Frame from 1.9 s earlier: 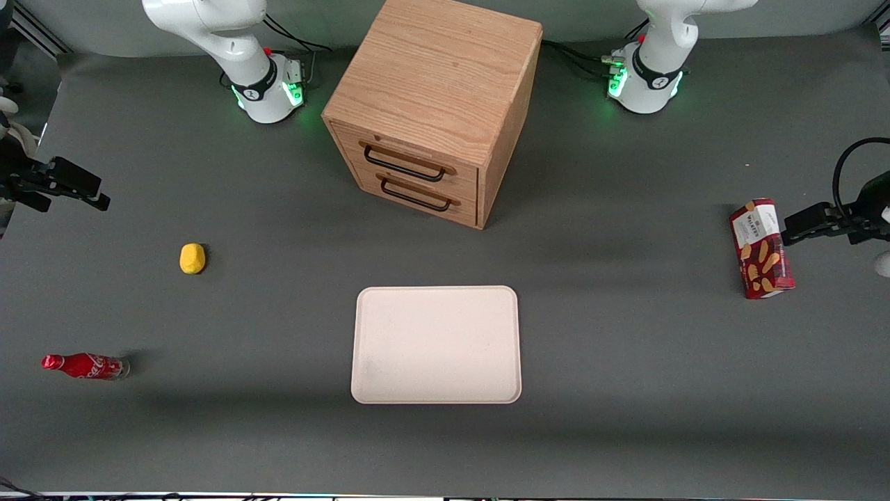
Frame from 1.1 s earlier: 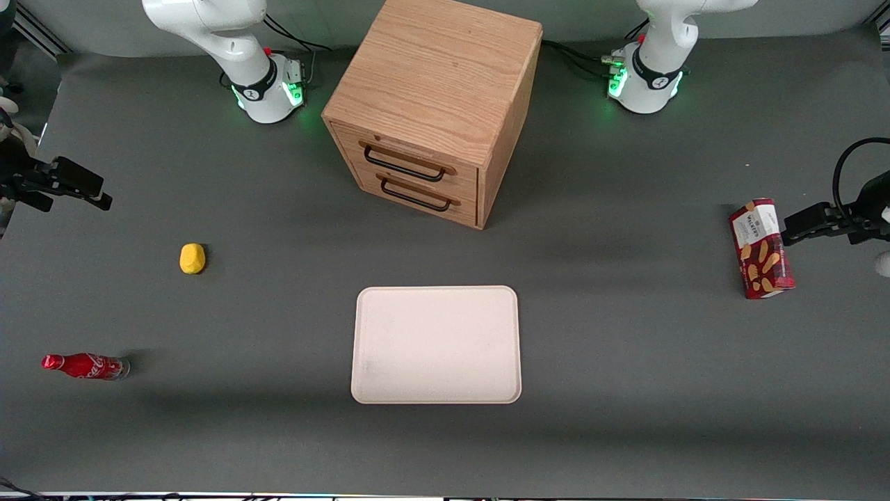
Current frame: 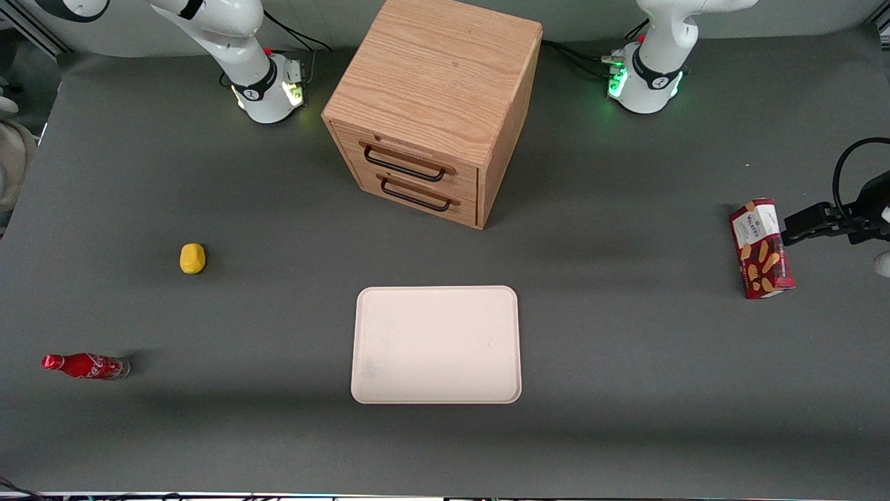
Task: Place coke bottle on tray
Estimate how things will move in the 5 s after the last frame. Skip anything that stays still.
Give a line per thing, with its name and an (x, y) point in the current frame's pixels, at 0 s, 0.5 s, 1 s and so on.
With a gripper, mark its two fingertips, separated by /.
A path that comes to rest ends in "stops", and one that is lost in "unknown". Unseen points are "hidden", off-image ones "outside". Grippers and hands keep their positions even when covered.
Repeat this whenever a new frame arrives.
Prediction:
red coke bottle: (88, 366) (88, 366) (88, 366) (88, 366) (88, 366) (88, 366) (88, 366) (84, 366) (68, 356) (44, 315) (19, 274)
gripper: outside outside outside (3, 359)/(47, 347) (25, 366)/(68, 353) (26, 367)/(70, 354) (33, 371)/(75, 358) (50, 367)/(64, 362) (30, 356)/(46, 351) outside outside

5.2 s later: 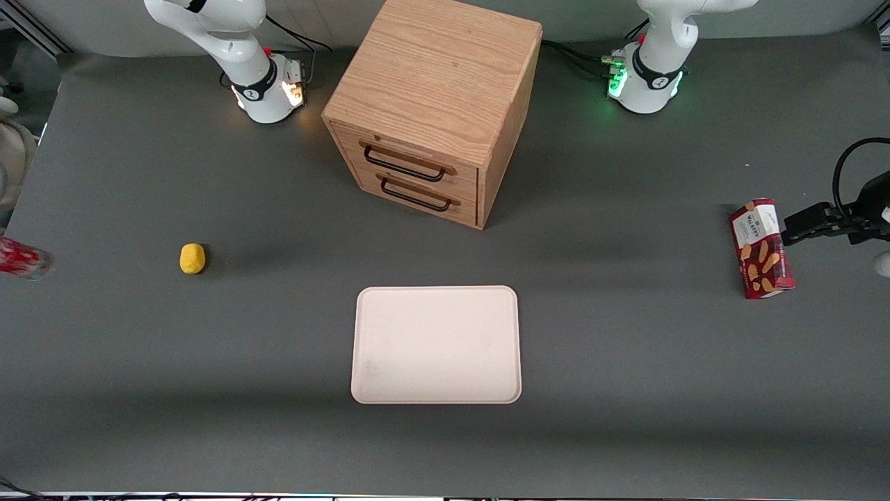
red coke bottle: (8, 256) (156, 250) (284, 243) (328, 282) (354, 331) (370, 358) stops
gripper: outside (110, 234)/(132, 230) (251, 219)/(272, 218) (300, 265)/(318, 266) (335, 324)/(350, 325) (350, 350)/(364, 351) (349, 352)/(364, 354) (329, 346)/(372, 352) (274, 274)/(325, 282) (165, 198)/(222, 206) (82, 205)/(138, 203)

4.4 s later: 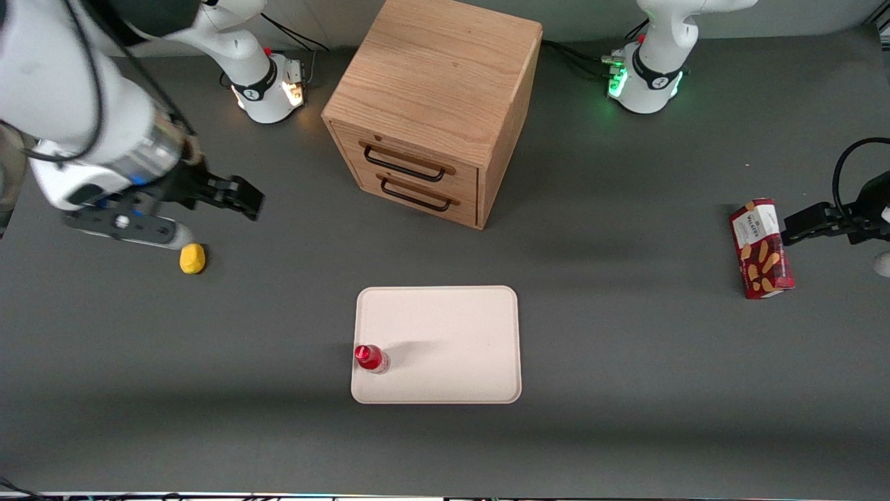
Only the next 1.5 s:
gripper: (196, 204)/(253, 214) (96, 200)/(153, 201) (66, 214)/(121, 209) (54, 222)/(108, 217)

